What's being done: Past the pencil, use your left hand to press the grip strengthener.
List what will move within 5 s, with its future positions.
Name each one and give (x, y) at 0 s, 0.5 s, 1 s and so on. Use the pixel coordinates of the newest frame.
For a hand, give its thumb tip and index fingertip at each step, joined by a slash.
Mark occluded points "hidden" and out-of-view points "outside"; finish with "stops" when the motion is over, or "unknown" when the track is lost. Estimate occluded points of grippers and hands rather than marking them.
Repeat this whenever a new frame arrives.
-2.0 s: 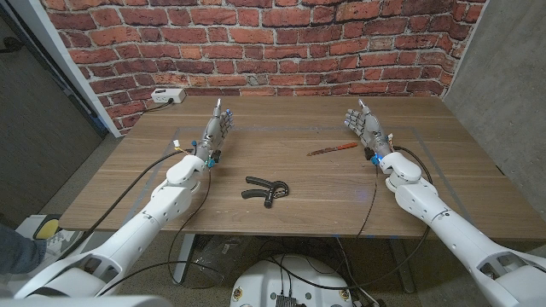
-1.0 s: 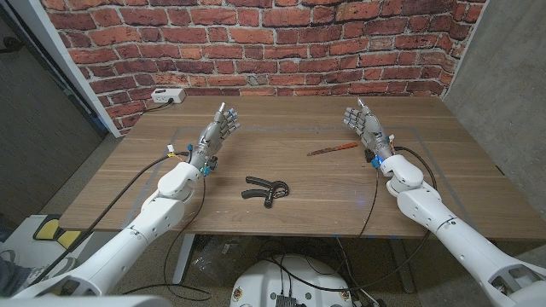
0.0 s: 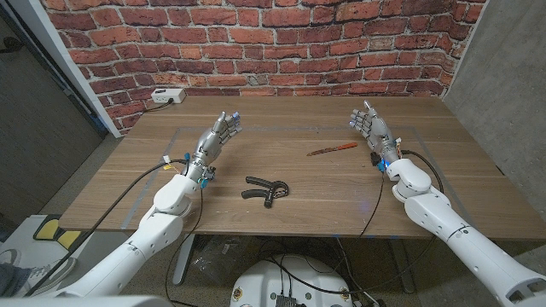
left robot hand: (224, 113)/(237, 113) (220, 118)/(231, 117) (213, 124)/(220, 120) (216, 136)/(217, 122) (229, 149)/(223, 125) (240, 159)/(233, 131) (245, 169)/(241, 138) (246, 178)/(246, 150) (244, 184)/(252, 155) (243, 188)/(254, 159) (244, 193)/(254, 163)
right robot hand: (365, 101)/(353, 111) (367, 101)/(355, 111) (363, 103)/(353, 112) (361, 105)/(351, 115) (359, 107)/(350, 117) (359, 107)/(350, 118) (358, 108)/(349, 118) (358, 109)/(348, 120) (364, 111)/(353, 122) stops

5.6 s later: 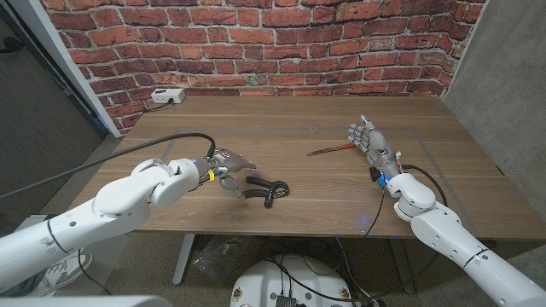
black grip strengthener: (267, 190) (267, 190) (267, 190) (267, 190) (267, 190) (267, 190) (267, 190) (267, 190) (266, 190) (264, 191) (261, 180)
left robot hand: (244, 198)/(255, 168) (249, 199)/(259, 169) (254, 201)/(262, 171) (257, 201)/(265, 173) (259, 202)/(267, 177) (261, 202)/(270, 180) (262, 201)/(270, 181) (263, 200)/(270, 181) (262, 200)/(269, 183) (260, 200)/(267, 184) (257, 190)/(263, 172)

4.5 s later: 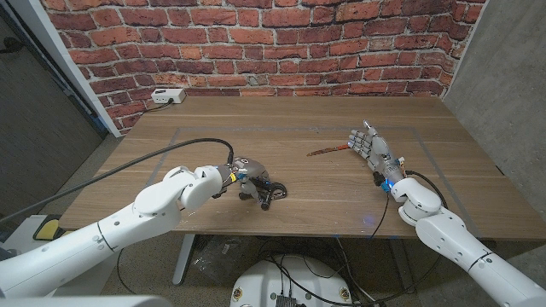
black grip strengthener: (264, 191) (261, 180) (260, 165) (262, 144) (265, 128) (267, 118) (269, 117) stops
left robot hand: (260, 200)/(267, 184) (257, 190)/(263, 172) (256, 175)/(261, 157) (259, 154)/(263, 135) (263, 139)/(266, 118) (266, 130)/(266, 107) (269, 128)/(269, 105) (271, 128)/(271, 105) stops
right robot hand: (365, 121)/(352, 131) (368, 120)/(354, 130) (369, 118)/(355, 129) (368, 115)/(355, 125) (367, 112)/(354, 121) stops

